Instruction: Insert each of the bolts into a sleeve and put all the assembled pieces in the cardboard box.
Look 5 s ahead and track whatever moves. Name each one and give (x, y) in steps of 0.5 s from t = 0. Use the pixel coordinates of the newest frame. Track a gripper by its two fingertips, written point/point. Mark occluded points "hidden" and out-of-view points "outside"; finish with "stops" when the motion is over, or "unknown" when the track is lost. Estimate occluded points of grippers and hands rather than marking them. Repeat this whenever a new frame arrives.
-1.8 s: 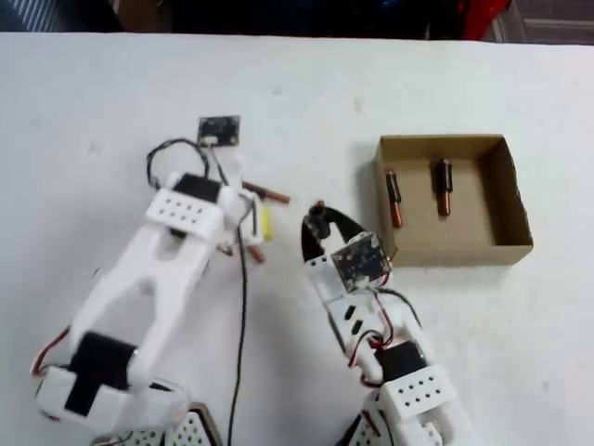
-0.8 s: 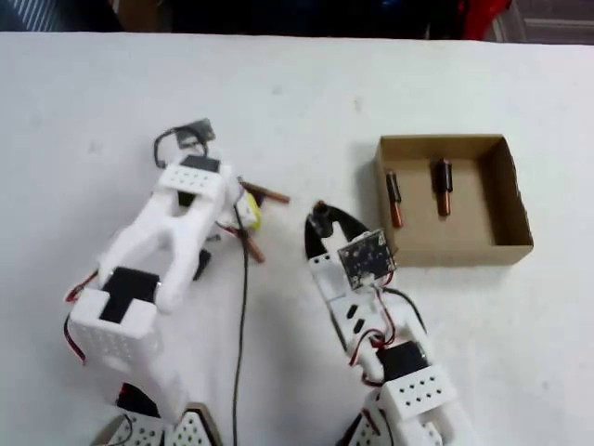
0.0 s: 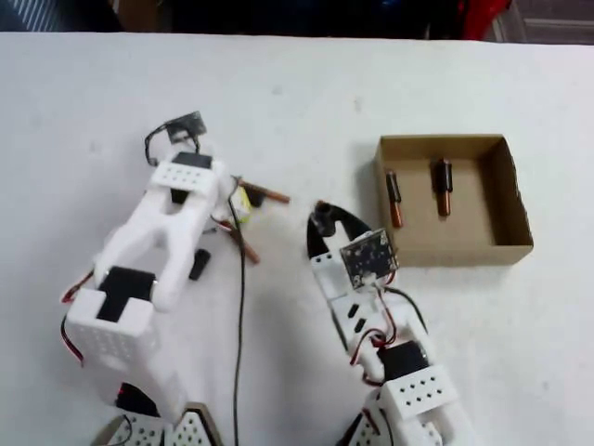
copper bolt: (240, 241) (237, 241) (228, 242) (237, 237) (243, 242) (242, 221) (236, 183) (229, 146) (251, 144) (268, 143) (274, 152)
black sleeve: (324, 219) (324, 219) (324, 220) (324, 223) (324, 221) (318, 219) (309, 218) (300, 216) (300, 219) (300, 222) (300, 224)
left gripper: (215, 230)/(245, 219) (217, 232)/(243, 224) (219, 229)/(232, 225) (232, 222)/(244, 223) (241, 226)/(253, 229) (239, 209)/(252, 213) (230, 178)/(244, 182) (221, 147)/(237, 151) (241, 144)/(260, 151) (258, 142)/(278, 150) (265, 150)/(286, 159)
right gripper: (311, 216)/(332, 205) (311, 216)/(332, 205) (311, 216)/(332, 206) (311, 219)/(332, 210) (311, 217)/(332, 208) (305, 216)/(327, 206) (296, 215)/(318, 204) (286, 214)/(309, 202) (285, 216)/(309, 204) (285, 219)/(308, 207) (285, 222)/(308, 210)

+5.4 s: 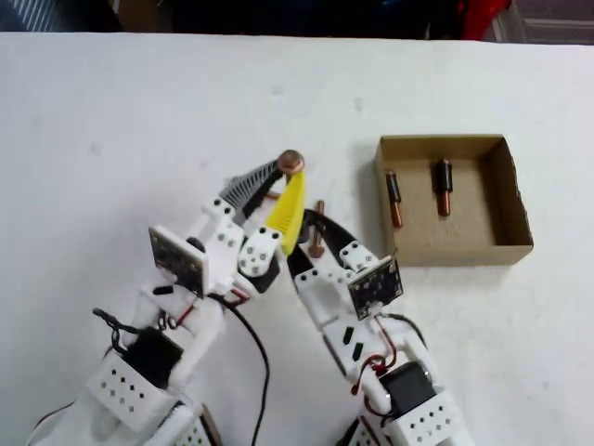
copper bolt: (291, 164) (298, 173) (300, 193) (300, 203) (299, 211) (305, 218) (328, 219) (360, 210) (389, 191) hidden hidden
black sleeve: (301, 225) hidden hidden (300, 225) (301, 225) (306, 227) (328, 226) (362, 218) (391, 197) hidden hidden
left gripper: (280, 162)/(302, 172) (287, 171)/(308, 180) (290, 192)/(310, 201) (291, 202)/(312, 211) (283, 194)/(323, 212) (249, 173)/(291, 188) (192, 166)/(225, 172) (164, 202)/(176, 202) (157, 225)/(165, 225) (159, 236)/(166, 236) (163, 243)/(170, 243)
right gripper: (285, 222)/(308, 210) (286, 223)/(309, 211) (286, 223)/(309, 211) (287, 224)/(310, 212) (288, 224)/(311, 213) (293, 223)/(316, 212) (315, 220)/(338, 211) (348, 212)/(371, 205) (377, 196)/(400, 190) (391, 190)/(417, 185) (401, 186)/(431, 183)

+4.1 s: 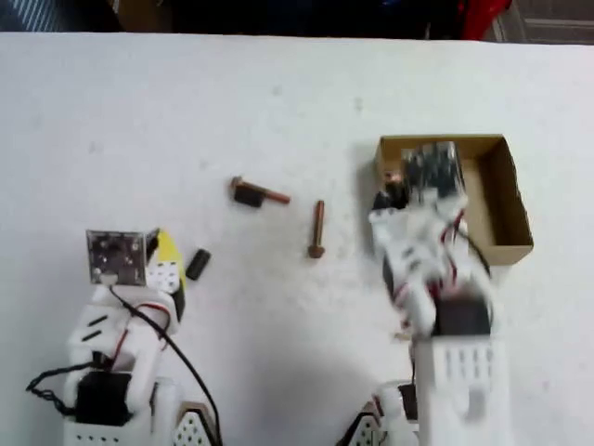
copper bolt: (394, 187) hidden hidden hidden hidden hidden (425, 184) stops
black sleeve: (396, 193) hidden hidden hidden hidden hidden (424, 174) stops
left gripper: (156, 230)/(162, 230) (160, 237)/(166, 237) (163, 245)/(170, 245) (167, 253)/(175, 253) (156, 255)/(164, 255) (146, 257)/(153, 257) (133, 262)/(141, 261) (123, 267)/(132, 265) stops
right gripper: (382, 192)/(406, 187) (393, 189)/(420, 185) (403, 186)/(433, 183) (414, 182)/(447, 181) (366, 178)/(394, 169) (318, 174)/(341, 156) (275, 182)/(292, 160) (253, 203)/(262, 179) (250, 206)/(253, 184) (250, 204)/(252, 187) (253, 206)/(255, 188)

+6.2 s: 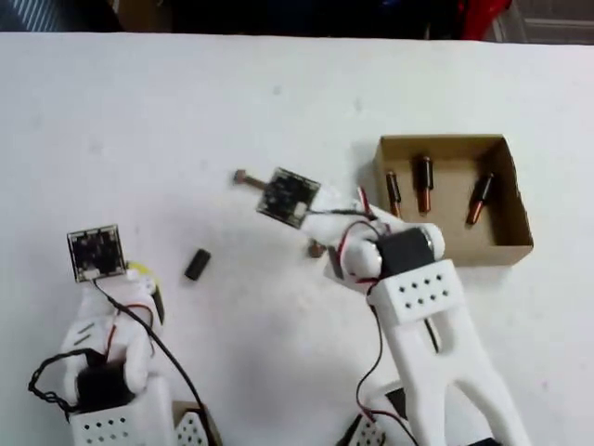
black sleeve: hidden hidden hidden hidden hidden hidden hidden hidden hidden (366, 212) (377, 237)
left gripper: (122, 264)/(131, 262) (122, 264)/(131, 262) (122, 264)/(131, 262) (122, 264)/(131, 262) (122, 264)/(131, 262) (122, 264)/(131, 262) (122, 264)/(131, 262) (125, 264)/(133, 262) (137, 262)/(145, 262) (148, 261)/(157, 261) (149, 260)/(158, 260)
right gripper: (343, 257)/(352, 239) (354, 275)/(363, 259) (357, 283)/(368, 269) (355, 282)/(366, 269) (354, 281)/(365, 268) (353, 280)/(364, 267) (352, 278)/(363, 265) (351, 271)/(363, 258) (351, 240)/(369, 228) (352, 210)/(374, 198) (359, 233)/(385, 220)

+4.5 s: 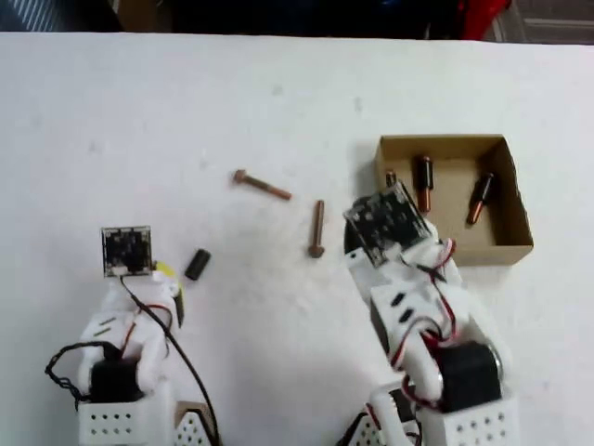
black sleeve: (366, 212) (377, 237) (370, 237) (385, 226) (385, 207) (380, 205) (360, 209) (394, 204) (417, 201) (424, 201) (429, 202)
left gripper: (148, 261)/(157, 261) (149, 260)/(158, 260) (149, 260)/(158, 260) (152, 269)/(160, 270) (150, 267)/(159, 269) (156, 253)/(164, 255) (201, 221)/(214, 224) (242, 212)/(266, 219) (274, 211)/(303, 221) (292, 221)/(317, 232) (302, 226)/(322, 236)
right gripper: (352, 210)/(374, 198) (359, 233)/(385, 220) (353, 233)/(379, 219) (369, 221)/(395, 211) (370, 201)/(396, 193) (367, 199)/(392, 191) (345, 204)/(370, 194) (379, 197)/(405, 190) (403, 192)/(429, 188) (411, 192)/(437, 189) (417, 191)/(442, 190)

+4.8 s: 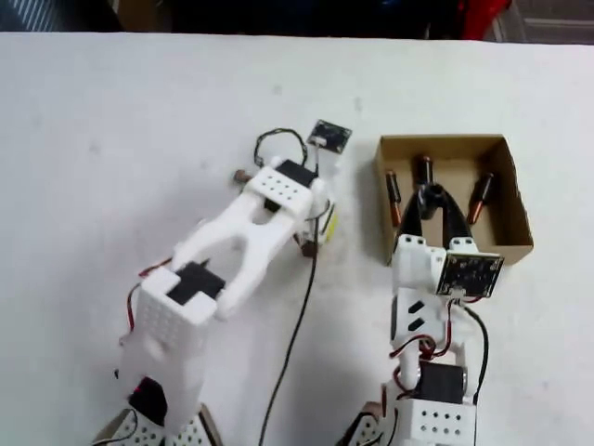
copper bolt: (313, 229) (308, 226) (287, 222) (239, 214) (192, 206) (175, 221) (181, 228) (184, 229) (183, 224) stops
left gripper: (303, 228)/(326, 239) (301, 224)/(317, 232) (281, 219)/(292, 226) (233, 211)/(243, 220) (186, 203)/(194, 213) (165, 218)/(170, 231) (165, 224)/(167, 237) (167, 225)/(170, 237) (165, 218)/(169, 231) (173, 194)/(181, 205) (180, 169)/(194, 179)

